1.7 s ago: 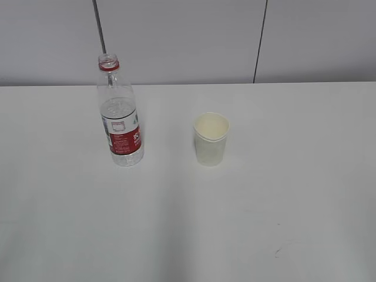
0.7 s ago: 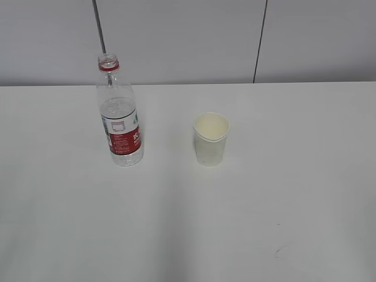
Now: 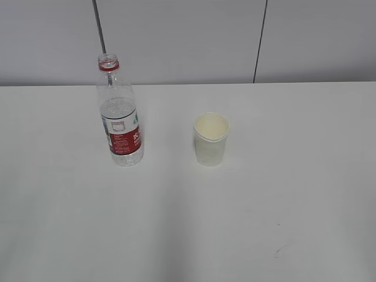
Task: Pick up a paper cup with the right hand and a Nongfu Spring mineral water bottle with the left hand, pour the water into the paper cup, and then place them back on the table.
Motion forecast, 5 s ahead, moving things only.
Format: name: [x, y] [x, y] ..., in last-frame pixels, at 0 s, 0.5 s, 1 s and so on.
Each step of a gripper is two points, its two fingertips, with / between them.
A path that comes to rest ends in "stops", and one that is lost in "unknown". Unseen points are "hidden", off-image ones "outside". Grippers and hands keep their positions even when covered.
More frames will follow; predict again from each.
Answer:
robot's left gripper: outside outside outside outside outside outside outside outside outside outside/[32, 132] [21, 126]/[53, 137]
robot's right gripper: outside outside outside outside outside outside outside [369, 131]/outside [337, 129]/[374, 113] [307, 152]/[338, 136] [287, 163]/[314, 148]

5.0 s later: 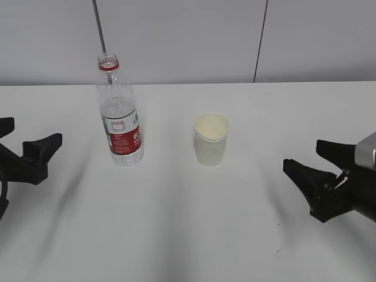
robot's left gripper: [21, 126]/[53, 137] [37, 132]/[67, 143] [37, 131]/[67, 143] [37, 131]/[67, 143] [37, 131]/[67, 143] [37, 131]/[67, 143] [39, 132]/[68, 143] [51, 125]/[79, 138] [75, 145]/[100, 158] [97, 131]/[119, 143] [108, 128]/[128, 140]
robot's right gripper: [287, 163]/[314, 148] [267, 165]/[290, 148] [238, 159]/[258, 140] [221, 155]/[240, 139] [211, 154]/[230, 139] [200, 150]/[217, 134] [200, 146]/[214, 133] [198, 149]/[211, 135] stops

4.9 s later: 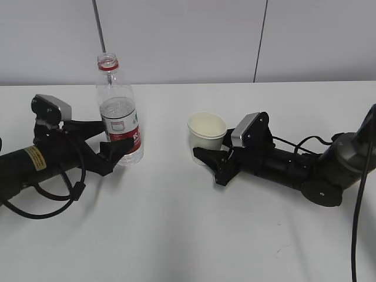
clear water bottle with red label: [120, 115] [118, 114] [116, 113] [116, 112] [117, 111] [116, 111] [114, 113] [111, 113] [107, 112] stops
white paper cup: [207, 138] [205, 140] [203, 142] [197, 148] [182, 157] [172, 160] [164, 162] [161, 161] stops
robot's left gripper: [107, 130]/[127, 142] [115, 121]/[134, 131] [114, 120]/[131, 129] [115, 120]/[130, 128] [114, 115]/[128, 127] [111, 109]/[124, 126] [112, 106]/[122, 126] [106, 101]/[113, 121] [105, 100]/[110, 120] [105, 100]/[109, 119] [101, 98]/[105, 118]
robot's right gripper: [198, 149]/[210, 135] [198, 149]/[210, 135] [196, 152]/[208, 138] [190, 159]/[200, 143] [177, 169]/[185, 151] [163, 175]/[170, 156] [162, 168]/[171, 150] [155, 172]/[164, 154] [158, 168]/[168, 151] stops

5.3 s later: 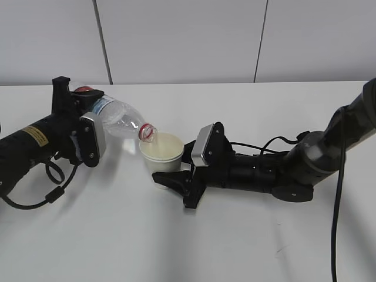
clear water bottle with red label: [106, 110] [106, 110] [106, 110] [106, 109] [104, 100] [102, 97] [102, 96] [103, 90] [102, 80] [111, 87] [131, 112]
white paper cup: [162, 160] [160, 161] [160, 161] [160, 161] [160, 159] [160, 155] [160, 155] [161, 153] [162, 150] [175, 139] [198, 123]
robot's left gripper: [101, 98]/[104, 117] [101, 98]/[104, 117] [101, 98]/[104, 116] [101, 98]/[104, 116] [99, 86]/[102, 105] [99, 82]/[101, 101] [99, 81]/[102, 100] [88, 78]/[99, 96] [95, 82]/[111, 95] [111, 100]/[126, 111] [131, 118]/[144, 128]
robot's right gripper: [157, 172]/[166, 154] [155, 173]/[164, 155] [155, 173]/[164, 155] [155, 173]/[164, 155] [154, 170]/[163, 152] [154, 167]/[164, 149] [155, 166]/[165, 148] [155, 166]/[165, 148] [157, 161]/[167, 143] [167, 150]/[179, 135] [192, 133]/[207, 120]

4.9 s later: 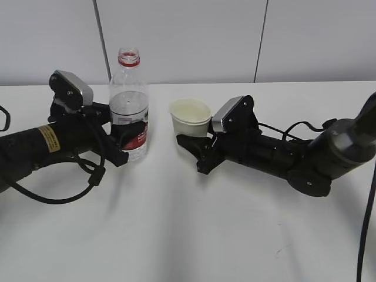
clear water bottle with red label: [129, 109] [136, 122] [138, 125] [137, 124] [136, 123] [136, 122] [135, 122] stops
white paper cup: [190, 125] [221, 118] [239, 115] [240, 121] [240, 125] stops
robot's left gripper: [128, 115]/[141, 126] [138, 131]/[149, 141] [138, 131]/[149, 141] [138, 130]/[148, 140] [135, 127]/[150, 140] [132, 127]/[149, 143] [105, 136]/[124, 149] [60, 118]/[84, 127] [39, 125]/[66, 130] [15, 123]/[45, 127] outside/[23, 144]
robot's right gripper: [185, 133]/[199, 120] [213, 128]/[230, 118] [228, 125]/[246, 119] [228, 131]/[248, 123] [227, 133]/[253, 124] [232, 135]/[259, 128] [239, 147]/[266, 140] [259, 140]/[286, 138] [284, 126]/[312, 127] [289, 128]/[317, 129] [281, 138]/[309, 139]

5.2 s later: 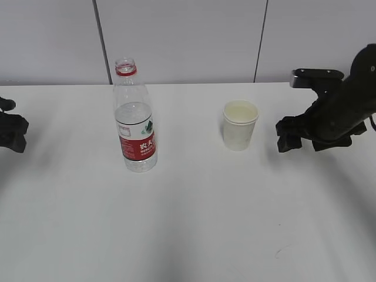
robot's left gripper: outside/[15, 145] outside/[11, 163] outside/[1, 158] outside outside outside outside outside outside stops
robot's right gripper: [282, 147]/[311, 147] [301, 145]/[332, 141] [307, 119]/[339, 114] [313, 97]/[346, 93] [330, 106]/[366, 102] [348, 138]/outside outside outside outside outside outside

